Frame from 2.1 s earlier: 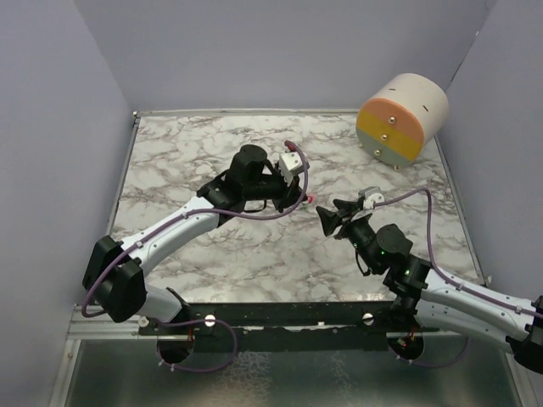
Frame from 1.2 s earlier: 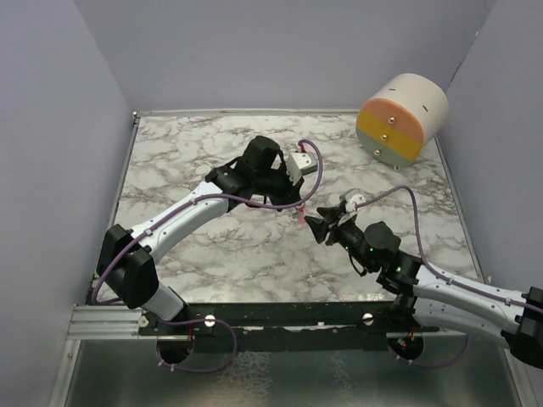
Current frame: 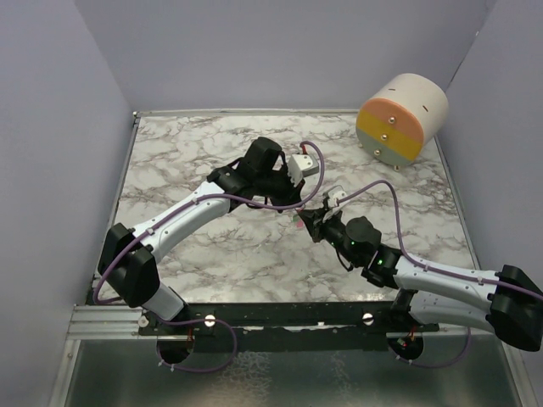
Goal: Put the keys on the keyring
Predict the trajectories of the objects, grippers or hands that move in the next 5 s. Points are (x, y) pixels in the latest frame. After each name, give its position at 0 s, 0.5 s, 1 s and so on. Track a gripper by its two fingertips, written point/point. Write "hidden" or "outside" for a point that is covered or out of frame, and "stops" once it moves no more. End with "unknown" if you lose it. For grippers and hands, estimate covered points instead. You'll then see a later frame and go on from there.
keyring with pink strap: (300, 217) (304, 215) (311, 211) (305, 219) (305, 217) (305, 219) (303, 222) (306, 219) (314, 212) (322, 204) (325, 200)
key with green tag: (296, 218) (301, 216) (306, 212) (301, 220) (300, 220) (302, 219) (300, 223) (303, 220) (307, 216) (312, 215) (314, 215)
robot's right gripper: (299, 212)/(301, 211) (305, 208)/(307, 208) (313, 202)/(314, 201) (313, 201)/(316, 199) (312, 208)/(320, 204) (304, 217)/(313, 211) (300, 221)/(309, 214) (301, 219)/(303, 218) (311, 212)/(312, 211) (313, 209)/(315, 208) (314, 208)/(315, 207)

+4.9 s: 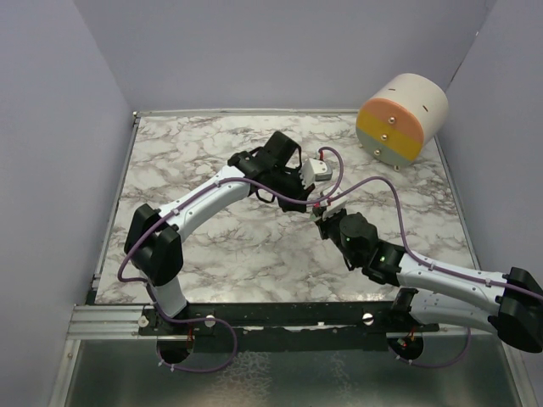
keyring with pink strap: (324, 201) (327, 198) (329, 187) (326, 185) (324, 187) (326, 187) (327, 192) hidden hidden (304, 217) (301, 217)
key with green tag: (314, 215) (316, 214) hidden hidden hidden hidden hidden (321, 196) (313, 209) (307, 211) (303, 211)
robot's left gripper: (306, 211)/(306, 211) (309, 208)/(309, 208) (311, 207)/(311, 207) (313, 206)/(313, 206) (318, 201)/(318, 202) (321, 202)/(322, 202) (321, 208)/(321, 208) (309, 192)/(311, 194) (290, 175)/(296, 183) (285, 188)/(291, 198) (288, 183)/(294, 196)
robot's right gripper: (313, 208)/(315, 207) (317, 204)/(318, 203) (319, 201)/(321, 200) (321, 199)/(322, 198) (322, 195)/(324, 194) (327, 193)/(329, 192) (329, 188)/(330, 187) (320, 189)/(321, 188) (311, 200)/(312, 199) (304, 201)/(305, 200) (299, 201)/(300, 200)

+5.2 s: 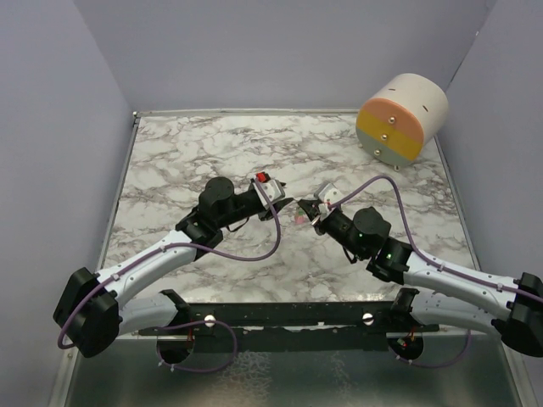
keyring with pink strap: (300, 216) (298, 217) (297, 218) (297, 219) (297, 216) (297, 214) (295, 213) (292, 213) stops
robot's left gripper: (287, 185)/(293, 198) (289, 189)/(295, 204) (291, 191)/(296, 208) (294, 198)/(296, 207) (295, 203)/(295, 204) stops
robot's right gripper: (298, 202)/(299, 201) (296, 203)/(298, 202) (295, 204)/(296, 203) (295, 206)/(296, 205) (295, 205)/(296, 203) (298, 201)/(299, 200) (301, 203)/(302, 202) (300, 202)/(302, 201) (299, 203)/(303, 199) (304, 200)/(320, 188) (303, 206)/(314, 196)

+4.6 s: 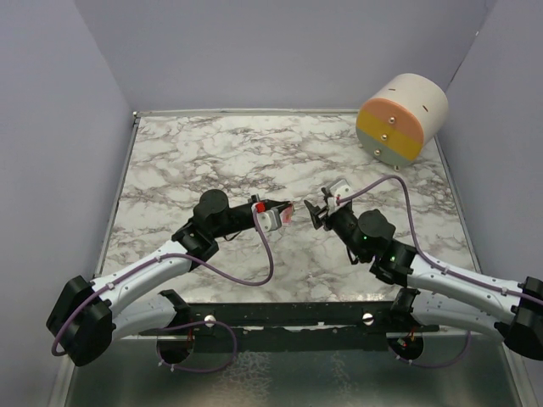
keyring with pink strap: (288, 214) (289, 212) (290, 211) (289, 212) (289, 211) (291, 211) (293, 210) (298, 211) (300, 212) (292, 211) (283, 211)
key with green tag: (292, 208) (294, 206) (295, 205) (293, 204) (293, 202) (297, 201) (299, 201) (303, 205) (310, 209) (303, 207) (294, 204)
robot's left gripper: (291, 203)/(291, 204) (292, 203)/(292, 204) (296, 198)/(297, 199) (296, 201)/(296, 201) (294, 200)/(294, 201) (295, 201)/(296, 202) (298, 199)/(298, 200) (299, 200)/(299, 201) (270, 176)/(287, 200) (249, 179)/(271, 195) (224, 179)/(256, 190)
robot's right gripper: (305, 199)/(321, 188) (301, 208)/(312, 197) (294, 210)/(303, 200) (293, 206)/(299, 200) (298, 201)/(300, 199) (304, 198)/(305, 196) (303, 199)/(304, 198) (304, 198)/(306, 197) (306, 199)/(307, 197) (304, 188)/(306, 187) (283, 193)/(284, 192)

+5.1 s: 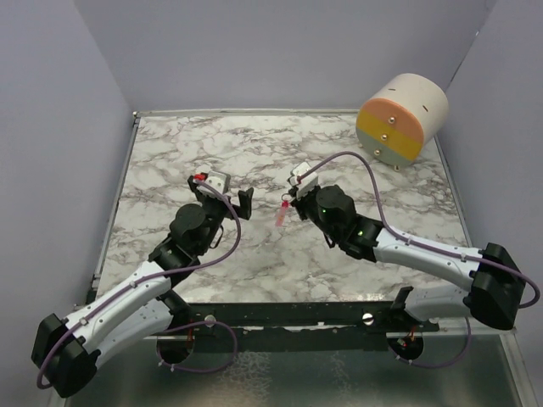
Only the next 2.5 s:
keyring with pink strap: (282, 211) (271, 198) (280, 186) (284, 183) stops
key with green tag: (292, 203) hidden (304, 186) stops
robot's left gripper: (220, 178)/(252, 188) (204, 178)/(238, 184) (201, 181)/(234, 186) (207, 183)/(240, 187) (214, 182)/(245, 183) (214, 182)/(245, 183)
robot's right gripper: (290, 190)/(291, 189) (262, 178)/(264, 177) (288, 181)/(308, 176) (306, 178)/(332, 175) (337, 197)/(362, 201) (337, 197)/(362, 203)

